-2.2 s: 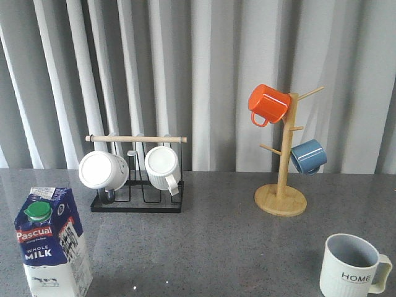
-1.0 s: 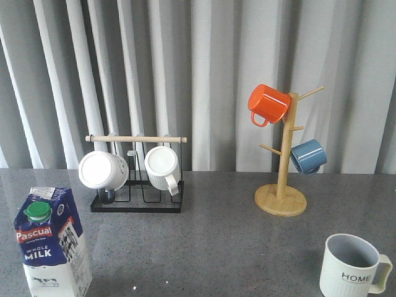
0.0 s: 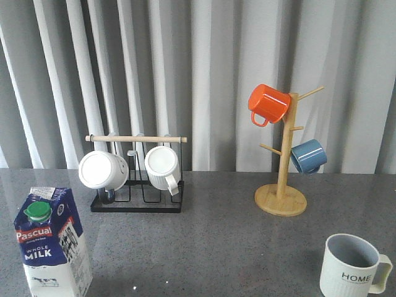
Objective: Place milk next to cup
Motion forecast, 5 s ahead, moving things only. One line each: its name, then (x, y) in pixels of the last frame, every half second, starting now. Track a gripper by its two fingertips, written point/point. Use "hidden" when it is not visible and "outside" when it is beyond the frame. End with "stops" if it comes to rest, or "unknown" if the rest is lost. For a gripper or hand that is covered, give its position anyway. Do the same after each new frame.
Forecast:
white HOME mug: (353, 267) (353, 267) (353, 267) (353, 267) (353, 267) (353, 267) (353, 267) (353, 267) (353, 267) (357, 267) (362, 267)

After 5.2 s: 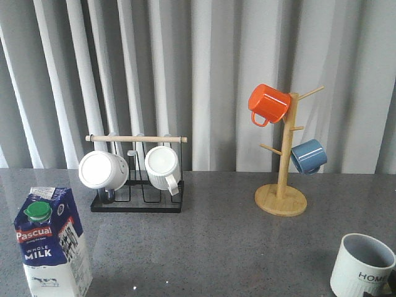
white HOME mug: (364, 267) (301, 254) (254, 256) (244, 264) stops
robot's right gripper: outside (338, 248)/(340, 247) (283, 258)/(285, 258) (282, 267)/(283, 267) (276, 271)/(286, 270) (288, 279)/(303, 276) (344, 261)/(361, 258) outside outside outside outside

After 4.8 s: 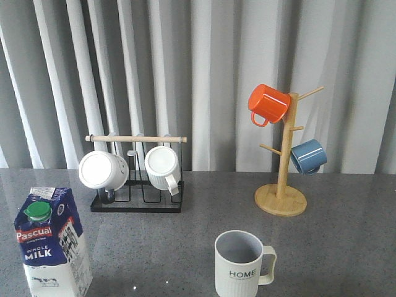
blue and white milk carton: (54, 244) (54, 244) (54, 244) (54, 244) (56, 244) (58, 243) (58, 236) (70, 215) (114, 209) (159, 229) (177, 241)
robot's left gripper: outside outside outside/(35, 190) (16, 201)/(59, 201) (37, 220)/(76, 219) (46, 220)/(65, 218) (46, 219)/(64, 217) (22, 185)/(43, 179) (90, 182)/(113, 177) (150, 208)/(173, 206) (167, 218)/(188, 216)

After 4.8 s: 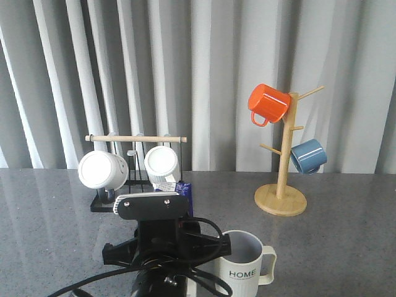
blue and white milk carton: (174, 241) (181, 242) (179, 244) (175, 244) (180, 243) (183, 242) stops
robot's left gripper: (162, 218)/(184, 216) (171, 217)/(192, 216) (167, 220)/(188, 217) (160, 221)/(181, 218) (165, 222)/(186, 219) (176, 222)/(197, 221) (168, 231)/(211, 228) (153, 189)/(200, 182) (99, 103)/(100, 103) (47, 42)/(47, 42) (81, 42)/(81, 42)

